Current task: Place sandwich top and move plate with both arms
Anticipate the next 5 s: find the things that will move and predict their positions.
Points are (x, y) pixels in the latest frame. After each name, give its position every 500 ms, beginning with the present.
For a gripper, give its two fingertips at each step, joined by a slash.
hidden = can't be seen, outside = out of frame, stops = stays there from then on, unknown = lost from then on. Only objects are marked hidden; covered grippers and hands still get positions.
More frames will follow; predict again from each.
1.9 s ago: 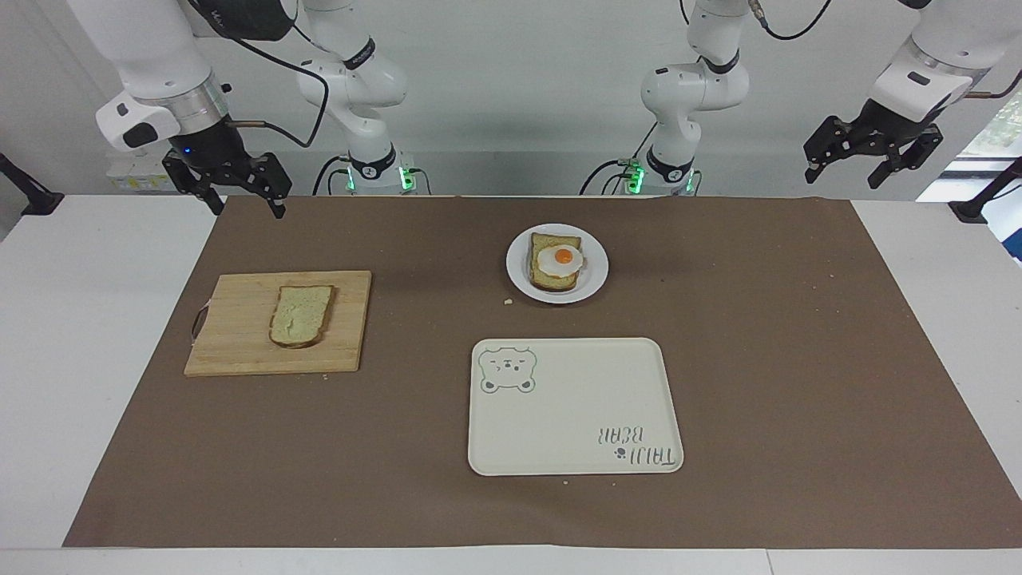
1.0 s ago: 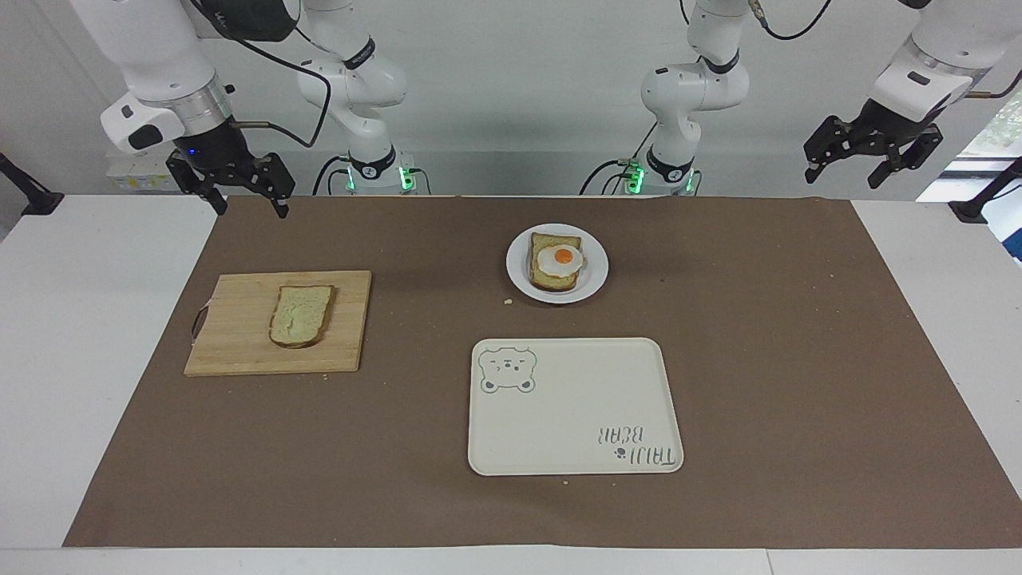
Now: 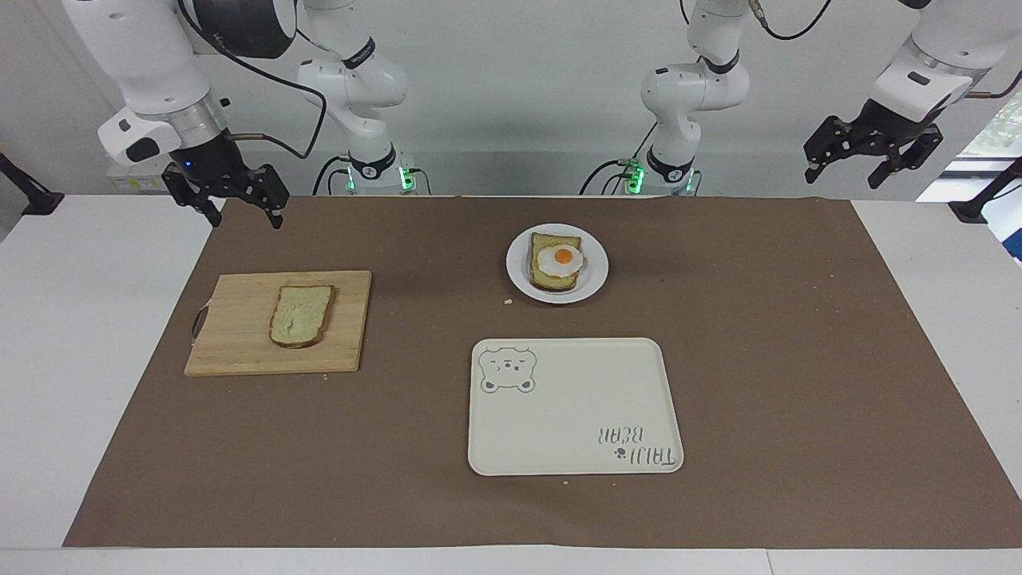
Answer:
plain bread slice: (302, 315) (302, 315) (302, 315) (302, 315) (302, 315) (302, 315) (302, 314) (299, 311) (334, 293) (430, 278) (501, 265)
robot's right gripper: (216, 222)/(274, 224) (200, 240)/(257, 239) (207, 266)/(259, 260) (227, 293)/(273, 286) (242, 306)/(286, 300) (256, 313)/(290, 309) (274, 317)/(286, 315) (272, 310)/(276, 309) (306, 290)/(310, 289) (407, 280)/(411, 279) (481, 267)/(484, 266)

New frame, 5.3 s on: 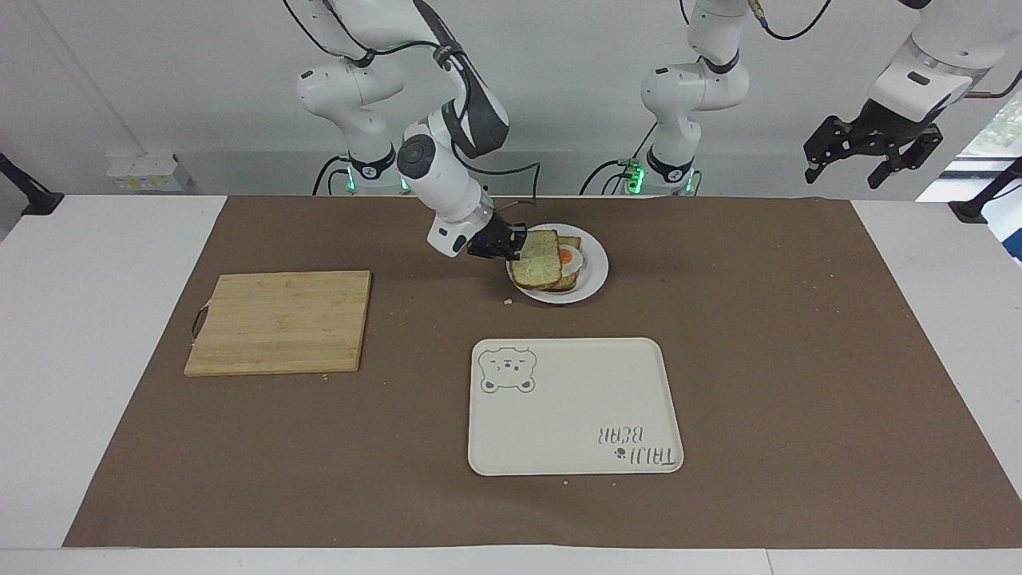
plain bread slice: (535, 259) (565, 257) (564, 262) (564, 262) (564, 262) (564, 262) (564, 262) (564, 260) (558, 260) (558, 262) (592, 278)
white round plate: (557, 264) (557, 264) (557, 264) (557, 264) (557, 264) (557, 264) (557, 264) (556, 264) (554, 263) (559, 263) (590, 280)
bread slice with fried egg: (556, 262) (556, 262) (556, 262) (556, 262) (556, 262) (556, 262) (556, 262) (555, 262) (552, 262) (557, 263) (587, 280)
robot's left gripper: (812, 178)/(871, 182) (812, 178)/(871, 182) (810, 176)/(868, 180) (790, 169)/(843, 176) (704, 196)/(748, 210) (638, 224)/(672, 242) (613, 236)/(636, 254) (586, 258)/(603, 269) (589, 261)/(592, 263) (589, 259)/(591, 260) (637, 267)/(638, 268)
robot's right gripper: (512, 260)/(515, 259) (542, 261)/(546, 260) (513, 260)/(546, 251) (457, 252)/(500, 239) (356, 257)/(407, 250) (247, 241)/(304, 239) (222, 214)/(280, 215) stops

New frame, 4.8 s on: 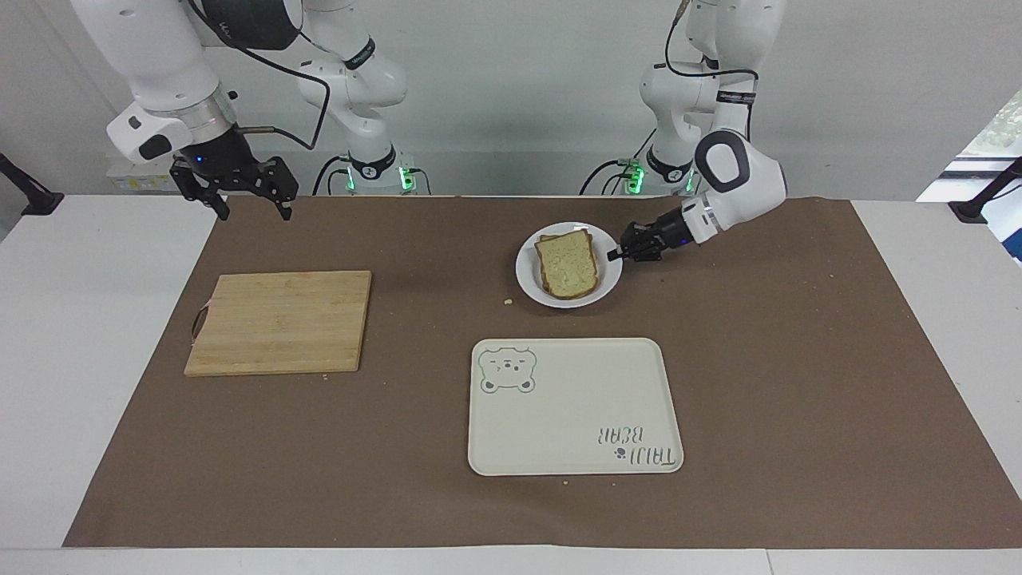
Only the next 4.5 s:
plain bread slice: (569, 264) (620, 297) (621, 354) (579, 396) (568, 400) stops
white round plate: (569, 265) (617, 299) (617, 357) (577, 397) (566, 400) stops
bread slice with fried egg: (567, 265) (612, 299) (610, 355) (571, 396) (561, 400) stops
robot's left gripper: (609, 260)/(610, 261) (660, 290)/(661, 291) (663, 339)/(664, 340) (616, 378)/(617, 379) (614, 378)/(624, 383) (673, 366)/(704, 378) (749, 311)/(798, 326) (797, 239)/(856, 251) (799, 192)/(857, 205) (801, 193)/(860, 206)

